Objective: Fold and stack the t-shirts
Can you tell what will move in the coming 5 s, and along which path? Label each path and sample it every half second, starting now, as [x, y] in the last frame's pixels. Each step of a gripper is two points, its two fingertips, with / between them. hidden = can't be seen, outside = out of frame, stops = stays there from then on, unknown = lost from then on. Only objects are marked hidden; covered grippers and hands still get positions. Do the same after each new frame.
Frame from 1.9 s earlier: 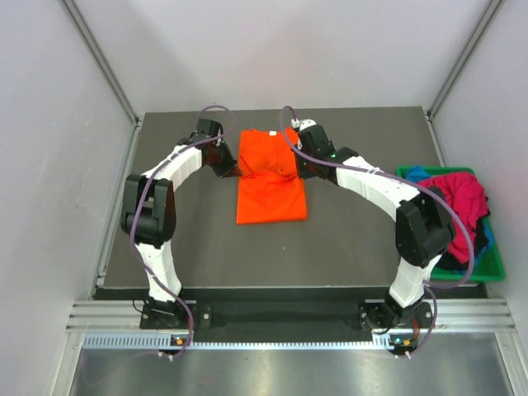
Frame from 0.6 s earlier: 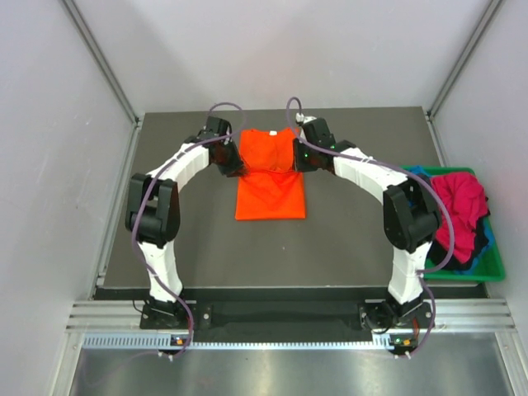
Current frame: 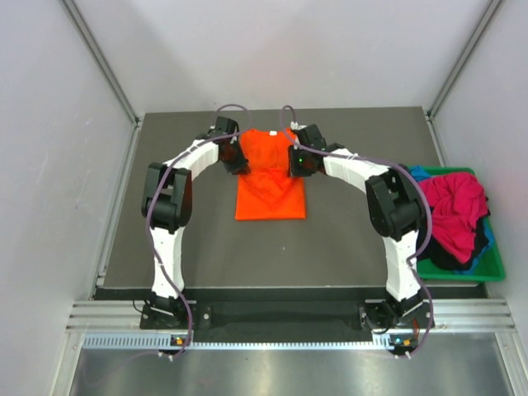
orange t-shirt: [271, 175] [271, 175] [271, 175] [271, 175] [271, 175] [271, 175] [272, 177] [273, 178] [275, 181] [280, 190] [283, 195]
robot's left gripper: [246, 172]/[249, 171] [238, 171]/[240, 169] [232, 182]/[238, 179] [234, 206]/[239, 204] [238, 215]/[238, 215] [238, 217]/[238, 217] [238, 218]/[238, 218] [235, 225]/[242, 221] [240, 225]/[240, 225] [242, 226]/[242, 226] [250, 241]/[250, 241]
robot's right gripper: [289, 175]/[293, 175] [294, 170]/[298, 170] [301, 181]/[309, 181] [305, 209]/[312, 209] [303, 214]/[307, 214] [305, 215]/[305, 215] [309, 216]/[309, 216] [308, 219]/[314, 221] [306, 219]/[309, 220] [314, 227]/[314, 227] [328, 239]/[328, 239]

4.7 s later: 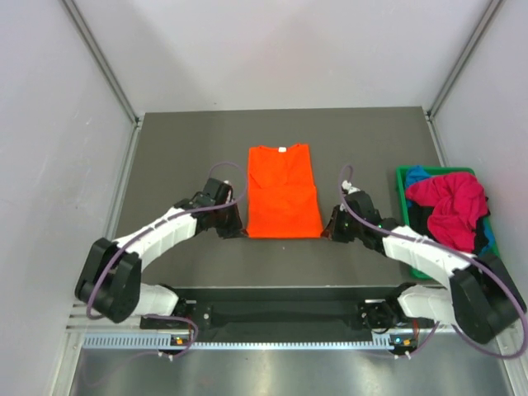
orange t-shirt: [283, 194] [283, 196] [284, 198] [283, 193] [282, 185] stops
robot's left gripper: [246, 235]/[246, 235] [252, 249]/[252, 249] [250, 210]/[250, 210] [249, 159]/[249, 159] [256, 149]/[256, 149] [246, 147]/[251, 145] [250, 152]/[255, 150] [247, 178]/[252, 176] [241, 185]/[247, 183] [243, 201]/[251, 198] [249, 202]/[249, 202]
robot's right gripper: [322, 234]/[322, 234] [330, 248]/[330, 248] [329, 221]/[329, 221] [313, 173]/[313, 173] [313, 160]/[313, 160] [311, 153]/[321, 154] [309, 183]/[322, 184] [311, 203]/[312, 203] [309, 203]/[316, 204] [311, 171]/[320, 172] [308, 166]/[314, 167]

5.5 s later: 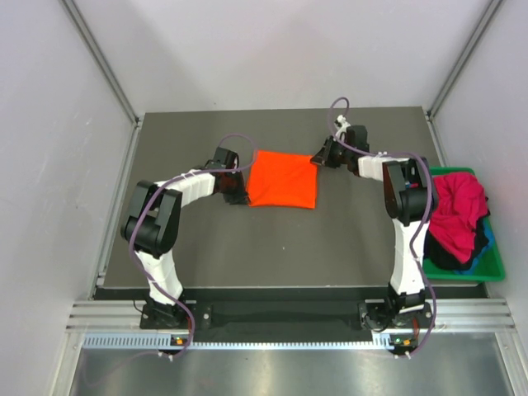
orange t-shirt: [282, 180] [282, 179] [282, 179] [282, 179] [282, 179] [282, 179] [283, 179] [282, 177] [251, 161] [212, 147] [183, 141]
robot's left gripper: [249, 203]/[249, 202] [241, 196]/[249, 193] [259, 161]/[265, 159] [259, 163]/[264, 161] [246, 165]/[256, 162] [244, 181]/[255, 180] [253, 177]/[260, 176] [257, 172]/[257, 172] [229, 154]/[229, 154] [184, 148]/[184, 148] [156, 145]/[156, 145]
robot's right gripper: [312, 160]/[312, 160] [311, 158]/[318, 160] [316, 166]/[322, 168] [311, 196]/[315, 197] [311, 185]/[318, 187] [314, 185]/[323, 186] [314, 186]/[323, 187] [314, 186]/[324, 187] [313, 192]/[322, 193] [306, 190]/[314, 191] [302, 191]/[310, 192]

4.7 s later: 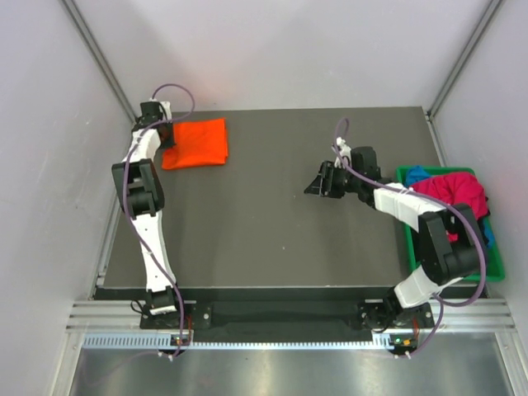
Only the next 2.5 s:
orange t-shirt: [195, 144] [173, 138] stops
robot's left gripper: [170, 147]/[170, 147] [149, 142]/[149, 142] [129, 138]/[152, 134] [165, 113]/[192, 109] [247, 175]/[270, 181] [244, 181]/[266, 186]
robot's right gripper: [305, 191]/[313, 192] [299, 189]/[307, 190] [296, 191]/[303, 191] [300, 188]/[318, 188] [328, 185]/[352, 185] [339, 187]/[364, 189]

